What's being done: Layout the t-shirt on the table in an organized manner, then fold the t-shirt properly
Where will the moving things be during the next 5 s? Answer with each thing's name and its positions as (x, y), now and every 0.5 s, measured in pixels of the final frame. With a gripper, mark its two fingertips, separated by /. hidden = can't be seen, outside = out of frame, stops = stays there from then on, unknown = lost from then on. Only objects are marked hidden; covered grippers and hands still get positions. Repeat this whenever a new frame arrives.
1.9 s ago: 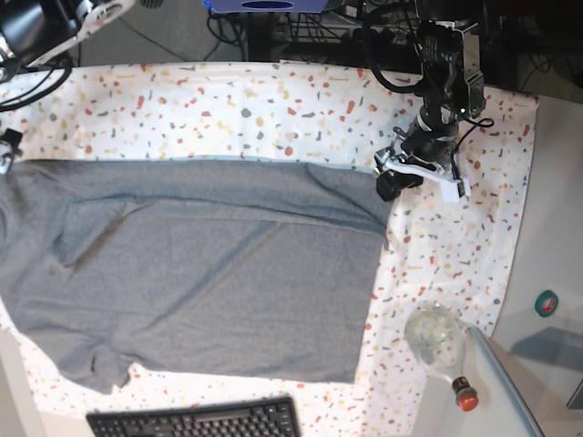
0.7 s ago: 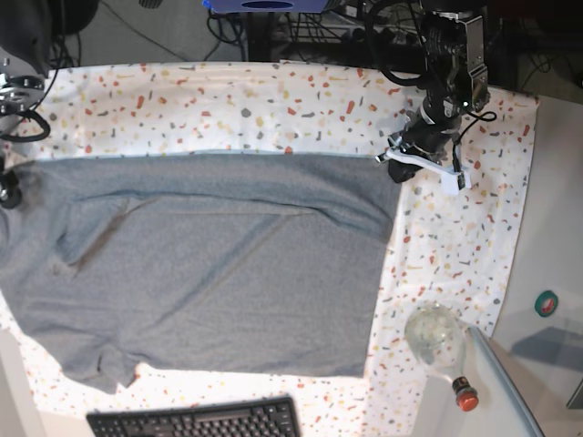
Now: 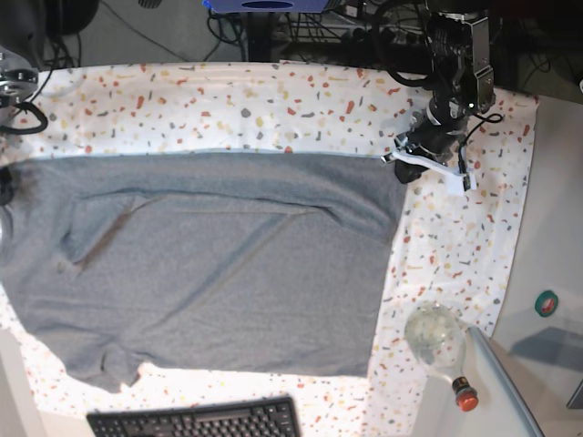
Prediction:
grey t-shirt: (194, 259) (193, 246) (189, 247) (182, 257) (176, 267) (186, 230) (195, 203) (199, 196) stops
robot's left gripper: (404, 178)/(403, 178) (410, 174)/(408, 174) (426, 258)/(424, 259) outside (393, 241)/(392, 241) (402, 147)/(400, 148) (423, 109)/(422, 109) (423, 107)/(421, 107) (469, 113)/(443, 119) (389, 134)/(389, 134) (400, 119)/(400, 119)
robot's right gripper: (4, 197)/outside (8, 178)/(7, 177) outside outside outside outside outside outside outside outside outside

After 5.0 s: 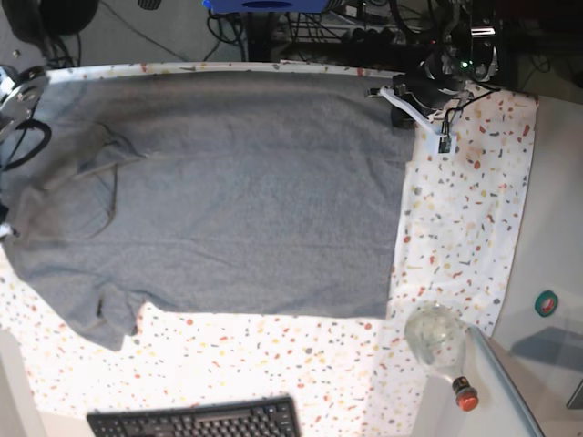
robot's left gripper: (400, 119)/(400, 119) (406, 131)/(405, 131) (451, 144)/(451, 144) (489, 135)/(489, 135) (500, 121)/(500, 121) (491, 123)/(491, 124) (485, 131)/(485, 131) stops
robot's right gripper: outside outside outside outside outside outside (9, 171)/(7, 170) (17, 241)/outside (29, 250)/(7, 233) (37, 244)/(20, 233) (31, 244)/(31, 243)

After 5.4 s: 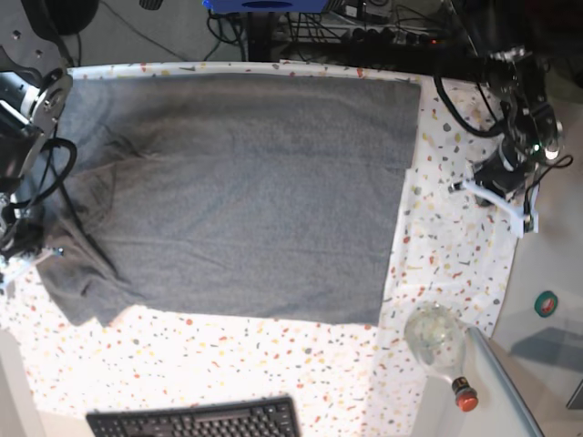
grey t-shirt: (208, 195) (208, 195) (208, 194) (207, 189) (204, 184) (201, 178) (201, 178) (201, 178) (204, 183) (205, 191) (203, 195)
robot's left gripper: (481, 196)/(481, 196) (421, 232)/(379, 236) (385, 235)/(384, 235) (396, 201)/(395, 201) (403, 171)/(402, 171) (457, 214)/(421, 215) (424, 225)/(391, 226) (411, 233)/(387, 236) (397, 247)/(396, 247) (386, 305)/(385, 305) (390, 324)/(389, 324)
robot's right gripper: (37, 257)/(37, 256) (35, 253)/(35, 253) (35, 249)/(34, 249) (36, 243)/(35, 243) (36, 244)/(35, 244) (36, 245)/(36, 245) (35, 245)/(35, 245) (35, 245)/(34, 245) (42, 267)/(41, 266) (28, 296)/(27, 296) (19, 310)/(18, 309)

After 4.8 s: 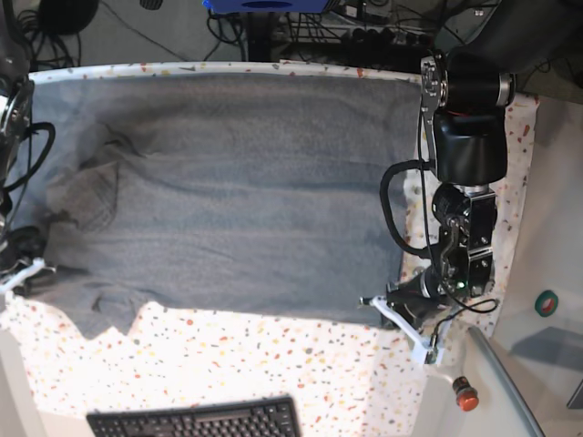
grey t-shirt: (204, 196) (202, 193) (201, 191) (199, 186) (195, 176) (191, 165) (190, 160) (192, 157) stops
robot's left gripper: (389, 315)/(387, 315) (392, 331)/(390, 331) (376, 305)/(375, 305) (399, 250)/(397, 250) (411, 244)/(409, 244) (409, 204)/(408, 204) (415, 184)/(414, 184) (414, 176)/(413, 176) (414, 164)/(412, 164) stops
robot's right gripper: (23, 298)/(22, 298) (18, 313)/(18, 313) (21, 302)/(20, 302) (7, 279)/(6, 279) outside outside outside outside outside (39, 270)/(18, 265) (67, 267)/(40, 262)

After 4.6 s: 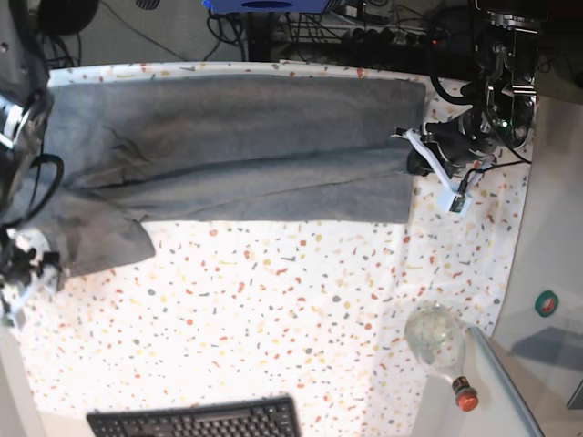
grey t-shirt: (195, 156) (195, 155) (196, 154) (198, 152) (202, 150) (202, 150) (202, 150) (202, 150) (202, 150) (235, 152) (283, 156)
robot's left gripper: (414, 166)/(412, 166) (414, 165)/(412, 165) (413, 167)/(412, 167) (433, 175)/(394, 166) (440, 198)/(388, 182) (506, 208)/(476, 207) (472, 167)/(471, 167) (458, 152)/(412, 145) (431, 167)/(391, 167) (400, 150)/(397, 150) (476, 177)/(473, 176)
robot's right gripper: (57, 287)/(31, 282) (70, 271)/(42, 265) (61, 262)/(60, 262) (51, 259)/(51, 259) (56, 187)/(55, 187) (79, 127)/(67, 126) (65, 154)/(49, 150) (53, 149)/(52, 149) (52, 148)/(51, 148) (52, 151)/(51, 151) (52, 153)/(51, 153)

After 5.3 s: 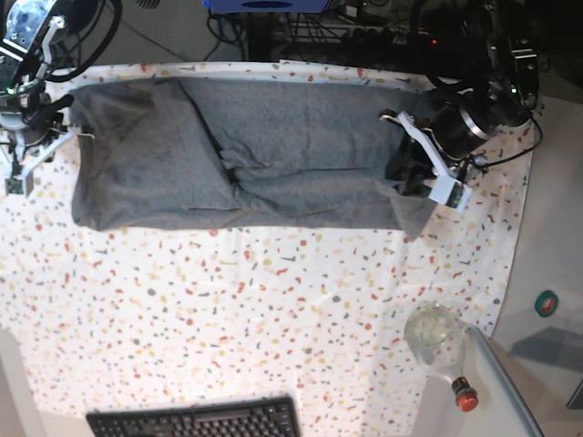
grey t-shirt: (261, 155) (235, 154) stops
robot's left gripper: (401, 176)/(397, 175) (303, 165)/(299, 163) (295, 164)/(292, 162) (296, 163)/(292, 161) (296, 163)/(292, 161) (299, 174)/(263, 152) (241, 206)/(226, 193) (364, 193)/(364, 193) (256, 208)/(256, 208) (411, 201)/(410, 201) (495, 141)/(495, 141)
robot's right gripper: (46, 163)/(45, 163) (46, 165)/(45, 165) (46, 165)/(45, 165) (45, 170)/(45, 169) (45, 172)/(44, 172) (45, 172)/(44, 172) (46, 170)/(45, 170) (45, 172)/(44, 172) (39, 175)/(39, 175) (41, 178)/(40, 178) (63, 227)/(24, 199)

